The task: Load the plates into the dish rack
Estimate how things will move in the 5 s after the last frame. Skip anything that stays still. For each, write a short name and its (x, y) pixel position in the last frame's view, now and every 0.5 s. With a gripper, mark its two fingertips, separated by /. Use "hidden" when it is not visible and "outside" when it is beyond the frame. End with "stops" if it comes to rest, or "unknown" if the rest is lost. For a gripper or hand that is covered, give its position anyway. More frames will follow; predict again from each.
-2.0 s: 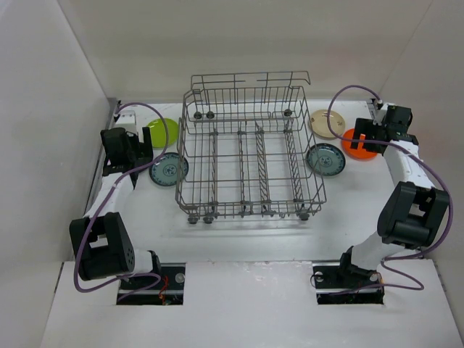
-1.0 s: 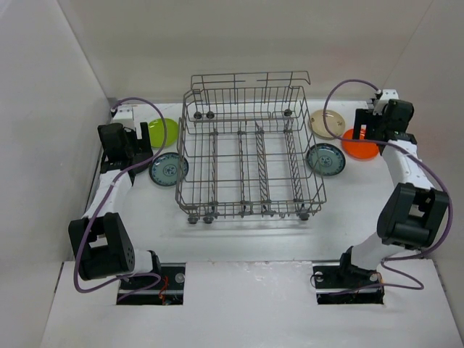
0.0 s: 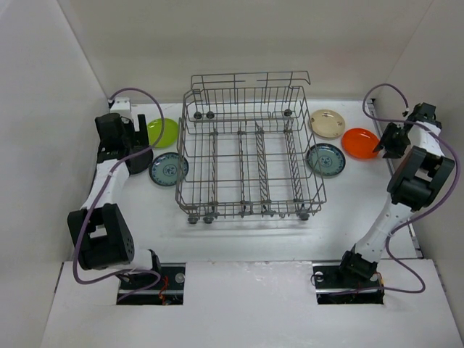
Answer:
orange plate: (360, 144) (360, 144) (360, 144) (360, 142) (368, 136) (359, 137) (341, 99) (305, 95) (278, 114) (273, 121) (267, 127)
robot's left gripper: (113, 134)/(141, 132) (114, 127)/(142, 126) (118, 123)/(146, 123) (121, 123)/(148, 124) (119, 133)/(146, 133) (115, 136)/(142, 135) (115, 141)/(141, 139) (113, 146)/(138, 143) (113, 151)/(139, 147) stops
robot's right gripper: (375, 152)/(384, 158) (378, 152)/(386, 156) (376, 151)/(379, 152) (376, 151)/(379, 152) (387, 137)/(387, 137) (381, 142)/(381, 142) (370, 93)/(370, 93) (310, 84)/(310, 84) (288, 101)/(288, 101) (281, 108)/(281, 108) (275, 113)/(275, 113)

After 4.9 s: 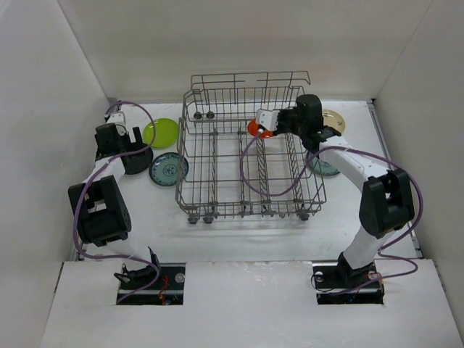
orange plate: (266, 127) (273, 129) (276, 128) stops
beige plate: (327, 124) (327, 124) (327, 124) (327, 124) (327, 124) (327, 124) (326, 124) (320, 123) (328, 109) (333, 93) (293, 118)
robot's right gripper: (273, 113)/(273, 113) (277, 120)/(277, 119) (279, 126)/(285, 106) (340, 78)/(356, 70) (358, 125)/(371, 129) (350, 127)/(359, 132) (343, 129)/(351, 133) (337, 126)/(337, 126) (347, 118)/(347, 118) (357, 80)/(357, 80) (307, 106)/(307, 106)

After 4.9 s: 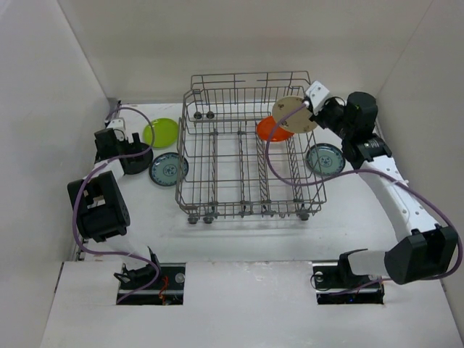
beige plate: (295, 115) (281, 132) (272, 139) (276, 143) (277, 148) stops
blue patterned plate: (326, 159) (326, 159) (326, 159) (326, 159) (326, 159) (326, 159) (326, 159) (326, 159) (326, 159) (323, 157) (336, 145)
robot's right gripper: (310, 102)/(310, 102) (289, 118)/(289, 118) (274, 127)/(274, 127) (277, 132)/(277, 132) (277, 141)/(277, 138) (282, 123)/(292, 103) (360, 122)/(374, 122) (350, 158)/(358, 161) (341, 167)/(347, 170) (342, 161)/(342, 161) (353, 149)/(353, 149)

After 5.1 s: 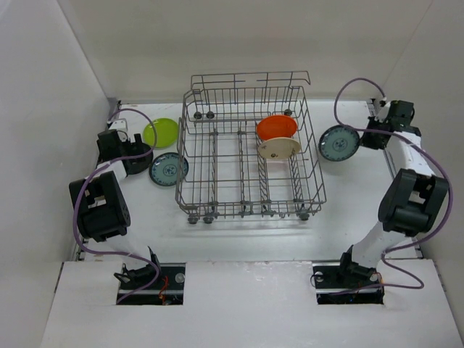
blue patterned plate: (339, 143) (327, 110) (292, 142) (279, 161) (280, 172) (282, 175) stops
robot's left gripper: (115, 157)/(140, 154) (116, 157)/(140, 154) (116, 157)/(141, 154) (116, 157)/(141, 154) (116, 157)/(141, 154) (116, 157)/(141, 154) (116, 157)/(141, 154) (117, 157)/(142, 154) (119, 156)/(144, 153) (112, 150)/(136, 146) (104, 170)/(118, 159)
robot's right gripper: (359, 144)/(359, 144) (355, 107)/(355, 107) (309, 131)/(309, 131) (290, 150)/(290, 150) (287, 161)/(287, 161) (286, 168)/(287, 164) (290, 172)/(304, 148) (362, 158)/(390, 158) (360, 155)/(386, 158) (365, 154)/(391, 158) (366, 154)/(392, 158)

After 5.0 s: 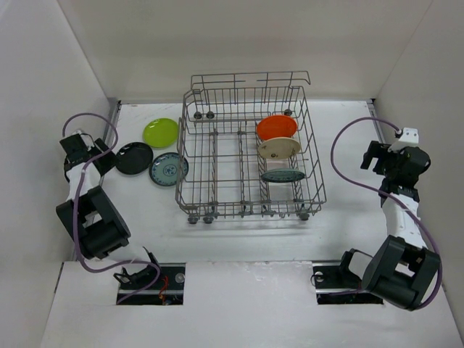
black plate: (134, 158) (134, 158) (135, 158) (132, 155) (123, 150) (120, 118) (145, 100) (182, 102) (207, 111) (224, 125) (226, 123)
robot's left gripper: (104, 171)/(118, 161) (113, 174)/(121, 166) (122, 172)/(125, 169) (121, 170)/(123, 168) (105, 160)/(106, 159) (103, 119)/(104, 118) (129, 88)/(130, 89) (169, 92)/(170, 93) (194, 98)/(195, 99) (214, 108)/(215, 110) (213, 109)/(213, 110)

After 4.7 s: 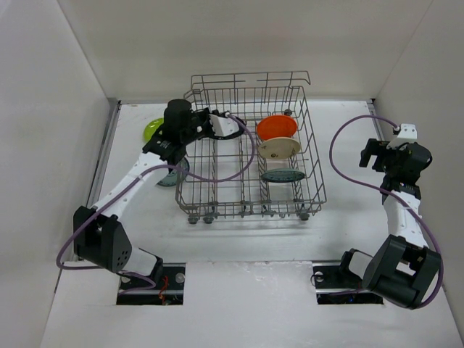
black plate: (226, 128) (226, 117) (228, 113) (228, 122) (228, 130) stops
robot's left gripper: (215, 114)/(215, 115) (216, 104)/(217, 105) (218, 100)/(219, 101) (220, 115)/(220, 116) (220, 119)/(221, 121) (213, 119)/(220, 137) (195, 82)/(213, 107) (116, 81)/(146, 90) (120, 128)/(144, 124) (135, 136)/(147, 129) (143, 145)/(149, 140)

